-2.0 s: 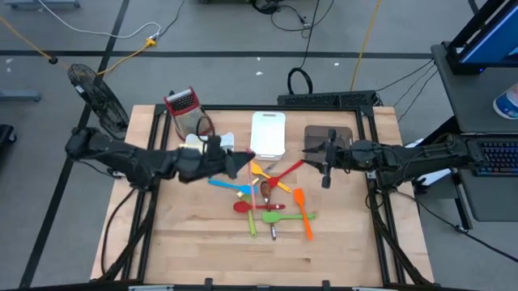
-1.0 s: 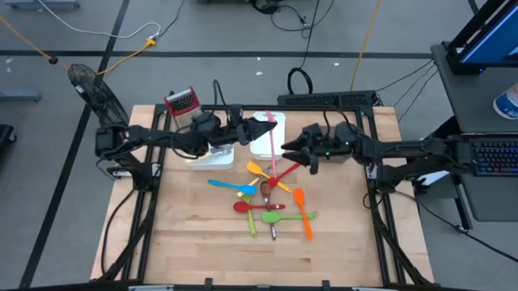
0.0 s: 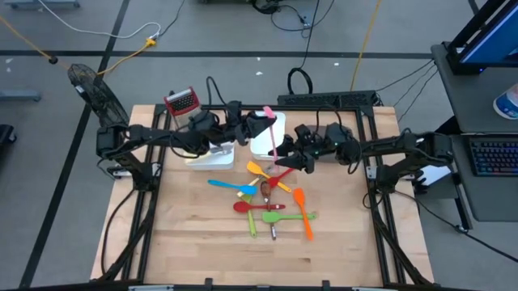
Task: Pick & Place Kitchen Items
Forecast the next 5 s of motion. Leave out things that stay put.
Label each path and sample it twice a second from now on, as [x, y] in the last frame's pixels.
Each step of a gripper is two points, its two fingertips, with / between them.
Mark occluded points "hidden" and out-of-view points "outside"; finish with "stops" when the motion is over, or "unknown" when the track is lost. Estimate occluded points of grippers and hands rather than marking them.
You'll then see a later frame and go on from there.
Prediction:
pink silicone spatula: [273, 138] [273, 139] [274, 139] [274, 138] [276, 135] [290, 131] [315, 125] [330, 119] [334, 119] [336, 127] [336, 134]
robot's right gripper: [275, 161]/[268, 154] [275, 162]/[270, 158] [272, 162]/[271, 160] [271, 161]/[270, 160] [271, 158]/[270, 157] [291, 150]/[291, 150] [321, 143]/[322, 142] [339, 133]/[340, 132] [351, 120]/[352, 118] [356, 125]/[356, 124] [355, 129]/[355, 128]

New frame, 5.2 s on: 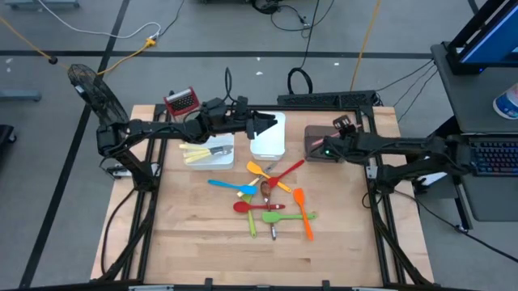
robot's left gripper: [275, 116]/[277, 121] [275, 118]/[277, 123] [274, 119]/[277, 124] [274, 119]/[277, 124] [274, 119]/[277, 124] [274, 118]/[277, 124] [274, 118]/[277, 125] [274, 117]/[277, 126] [276, 125]/[275, 136] [272, 143]/[268, 153] [269, 140]/[267, 153]
robot's right gripper: [350, 126]/[349, 125] [340, 125]/[339, 123] [340, 125]/[338, 122] [346, 119]/[342, 114] [346, 117]/[342, 112] [348, 116]/[346, 111] [340, 119]/[344, 114] [321, 137]/[327, 131] [301, 164]/[306, 156] [301, 191]/[303, 183] [312, 210]/[314, 204]

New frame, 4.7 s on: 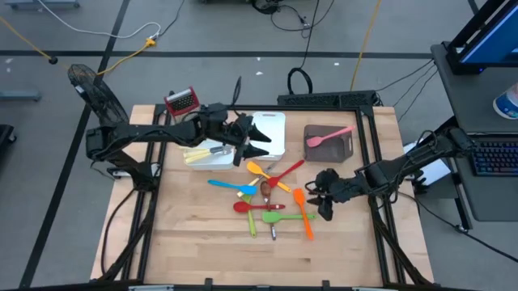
robot's left gripper: [271, 141]/[269, 153] [270, 147]/[268, 159] [266, 172]/[263, 186] [241, 174]/[237, 188] [211, 177]/[204, 190] [204, 182]/[196, 193] stops
robot's right gripper: [308, 201]/[309, 194] [312, 212]/[314, 206] [309, 212]/[309, 206] [303, 213]/[305, 207] [302, 212]/[304, 208] [300, 207]/[303, 204] [297, 203]/[300, 199] [293, 206]/[295, 202] [299, 221]/[305, 216] [301, 227]/[308, 224] [300, 229]/[306, 225]

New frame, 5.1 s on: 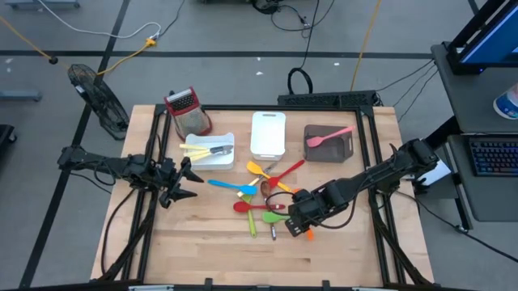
robot's right gripper: [300, 229]/[306, 225] [300, 229]/[307, 225] [300, 229]/[307, 225] [300, 229]/[306, 225] [292, 233]/[297, 228] [281, 237]/[285, 232] [276, 227]/[281, 222] [297, 233]/[304, 229] [299, 239]/[306, 237] [300, 249]/[307, 248] [309, 234]/[317, 234]

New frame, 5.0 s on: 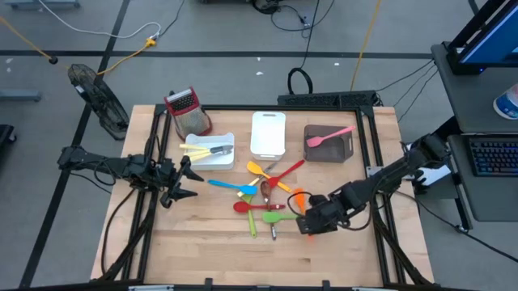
robot's right gripper: [309, 234]/[317, 234] [309, 228]/[316, 227] [304, 226]/[311, 225] [303, 225]/[311, 224] [304, 225]/[311, 224] [303, 225]/[310, 224] [303, 225]/[310, 224] [299, 227]/[312, 224] [295, 228]/[308, 225] [296, 225]/[309, 224] [298, 230]/[312, 228]

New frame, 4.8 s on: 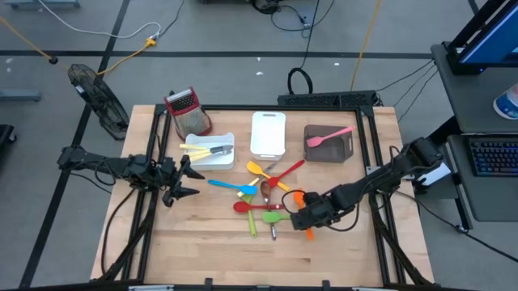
orange silicone spatula: [303, 213] [303, 213] [303, 213] [303, 213] [303, 213] [303, 213] [301, 213] [308, 212] [316, 206] [326, 181] [336, 156]
robot's right gripper: [298, 229]/[312, 227] [299, 231]/[312, 228] [298, 229]/[312, 227] [298, 229]/[312, 227] [300, 234]/[313, 232] [302, 232]/[310, 231] [301, 233]/[303, 233] [305, 239]/[307, 239] [320, 227]/[322, 227] [343, 197]/[345, 197] [359, 168]/[360, 167]

